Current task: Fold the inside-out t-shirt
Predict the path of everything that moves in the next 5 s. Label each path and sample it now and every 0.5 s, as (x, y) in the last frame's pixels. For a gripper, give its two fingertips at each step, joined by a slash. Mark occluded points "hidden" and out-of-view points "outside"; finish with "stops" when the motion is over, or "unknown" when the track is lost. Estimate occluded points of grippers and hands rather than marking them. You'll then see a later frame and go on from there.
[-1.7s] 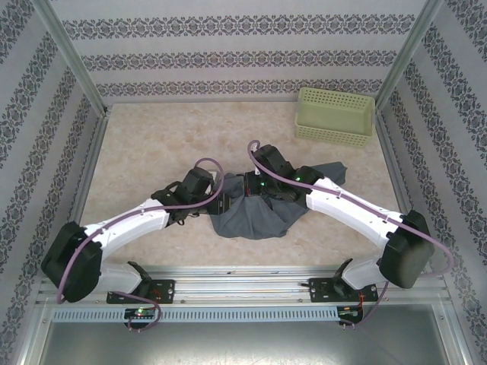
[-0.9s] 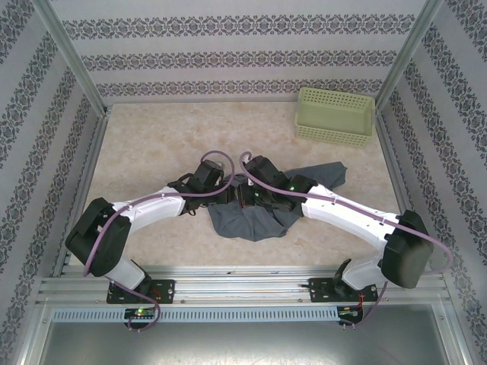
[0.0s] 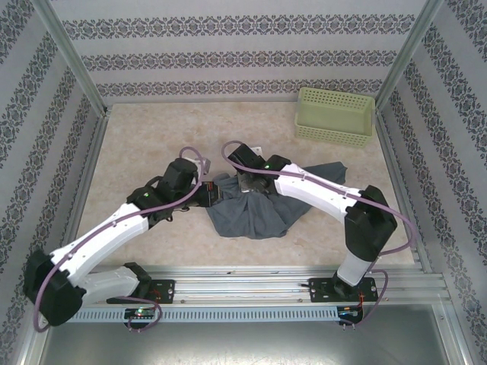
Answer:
robot's left gripper: (217, 191)/(217, 191) (206, 193)/(206, 192) (202, 183)/(202, 183) (183, 176)/(183, 176) (188, 192)/(188, 192) (193, 181)/(194, 181) (195, 193)/(205, 192) (201, 202)/(207, 201) (203, 202)/(208, 200) (207, 196)/(209, 195) (195, 186)/(195, 186)
robot's right gripper: (252, 179)/(252, 179) (238, 188)/(256, 185) (210, 216)/(227, 208) (243, 195)/(256, 192) (226, 200)/(243, 194) (231, 188)/(254, 179) (247, 183)/(249, 183) (247, 182)/(249, 182) (247, 183)/(248, 182) (248, 185)/(249, 185) (265, 176)/(266, 176)

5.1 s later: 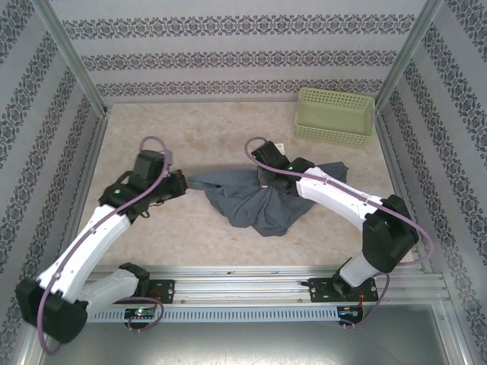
robot's left gripper: (185, 182)/(185, 182) (192, 192)/(192, 192) (190, 178)/(190, 178) (178, 185)/(178, 185) (170, 209)/(181, 204) (189, 205)/(198, 199) (192, 210)/(192, 210) (185, 221)/(185, 221) (173, 228)/(176, 226) (191, 209)/(196, 207) (193, 202)/(199, 199)
robot's right gripper: (269, 174)/(271, 173) (242, 179)/(255, 176) (206, 201)/(220, 196) (204, 198)/(214, 195) (219, 192)/(235, 188) (209, 200)/(225, 194) (204, 201)/(218, 196) (213, 194)/(214, 194) (208, 189)/(208, 189) (204, 195)/(204, 195) (205, 197)/(205, 197)

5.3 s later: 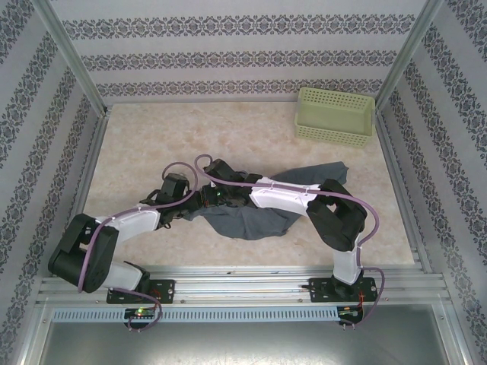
robot's left gripper: (193, 201)/(199, 199) (195, 196)/(199, 194) (194, 191)/(194, 191) (190, 194)/(190, 194) (181, 209)/(181, 209) (180, 214)/(180, 214) (180, 218)/(180, 218) (180, 221)/(181, 220) (179, 225)/(181, 224) (178, 224)/(184, 222) (181, 227)/(185, 225)
robot's right gripper: (205, 197)/(205, 197) (207, 196)/(211, 195) (217, 189)/(230, 188) (230, 192)/(246, 190) (246, 192)/(263, 190) (250, 189)/(270, 187) (262, 190)/(268, 190) (259, 186)/(276, 186) (247, 196)/(268, 197) stops

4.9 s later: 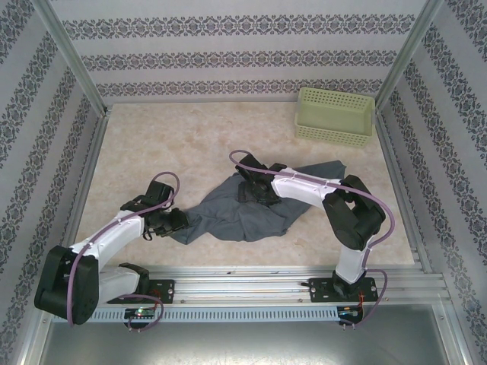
dark grey t-shirt: (259, 204) (259, 204) (257, 203) (251, 203) (244, 204) (240, 205) (240, 202) (239, 199) (237, 197) (234, 196) (237, 203)
robot's left gripper: (180, 227)/(185, 225) (183, 224)/(184, 224) (179, 215)/(179, 215) (138, 184)/(138, 184) (142, 200)/(142, 200) (139, 202)/(139, 201) (139, 202)/(139, 202) (138, 200)/(138, 200) (112, 178)/(112, 178) (120, 176)/(120, 176) (142, 200)/(142, 200)
robot's right gripper: (246, 196)/(267, 197) (246, 196)/(267, 197) (247, 197)/(268, 198) (252, 189)/(274, 191) (281, 187)/(303, 192) (311, 180)/(330, 189) (308, 181)/(321, 186) (318, 183)/(318, 183) (339, 163)/(339, 163) (335, 178)/(335, 178) (319, 196)/(332, 201)

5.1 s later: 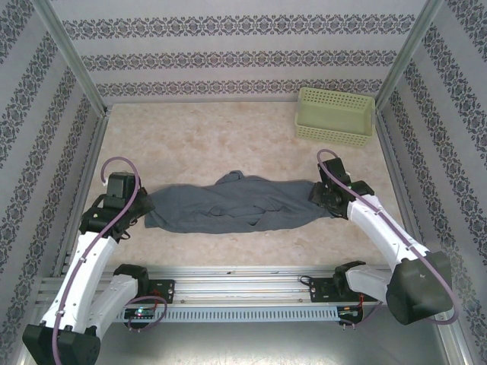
dark grey t-shirt: (238, 205) (237, 205) (234, 197) (229, 184) (217, 180) (192, 182) (172, 176) (188, 175) (207, 179) (211, 180) (210, 180)
robot's left gripper: (142, 201)/(142, 201) (139, 200)/(139, 200) (119, 186)/(119, 186) (59, 158)/(59, 158) (5, 138)/(5, 138) (103, 74)/(103, 74) (94, 45)/(95, 44) (200, 65)/(200, 65) (228, 105)/(249, 104) (171, 172)/(197, 167) (202, 228)/(226, 233)
robot's right gripper: (317, 196)/(330, 202) (314, 205)/(327, 212) (339, 190)/(339, 190) (372, 140)/(372, 140) (408, 115)/(408, 115) (299, 162)/(299, 162) (232, 197)/(232, 197) (246, 210)/(246, 210) (274, 212)/(274, 212) (288, 199)/(288, 199) (291, 194)/(291, 194)

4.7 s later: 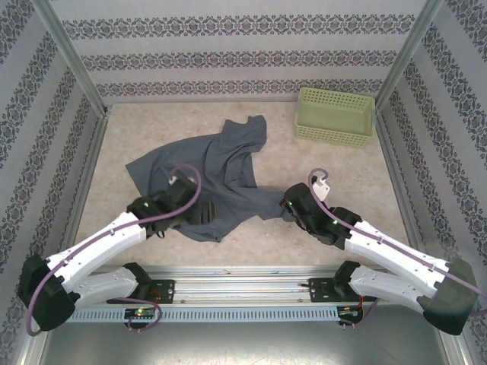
dark grey t-shirt: (210, 180) (211, 180) (214, 180) (217, 179) (220, 178) (223, 176) (223, 177) (222, 177) (222, 177) stops
robot's left gripper: (184, 211)/(209, 210) (207, 229)/(229, 233) (188, 225)/(188, 225) (218, 233)/(235, 238) (189, 228)/(189, 228) (167, 207)/(167, 207) (161, 218)/(169, 215) (157, 216)/(160, 215) (155, 196)/(155, 196) (144, 190)/(144, 190) (140, 190)/(140, 190)
robot's right gripper: (291, 196)/(291, 196) (295, 192)/(295, 192) (308, 187)/(308, 187) (306, 190)/(306, 190) (318, 192)/(318, 192) (312, 200)/(312, 200) (308, 195)/(308, 195) (306, 192)/(306, 192) (308, 180)/(316, 186) (305, 212)/(317, 218) (300, 219)/(309, 223)

